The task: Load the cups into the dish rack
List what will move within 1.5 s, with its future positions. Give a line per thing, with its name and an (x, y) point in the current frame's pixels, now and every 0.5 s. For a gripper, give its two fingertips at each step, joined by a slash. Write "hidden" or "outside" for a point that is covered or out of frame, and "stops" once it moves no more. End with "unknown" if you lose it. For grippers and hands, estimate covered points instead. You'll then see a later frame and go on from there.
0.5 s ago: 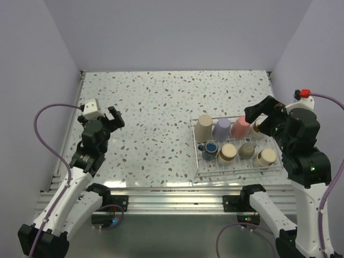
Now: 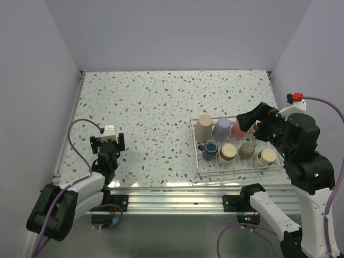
robot's left gripper: (98, 139)/(117, 137) (97, 124)/(116, 122) stops
robot's right gripper: (239, 115)/(258, 122) (241, 116)/(261, 122) (241, 118)/(261, 124) (242, 125)/(262, 130)

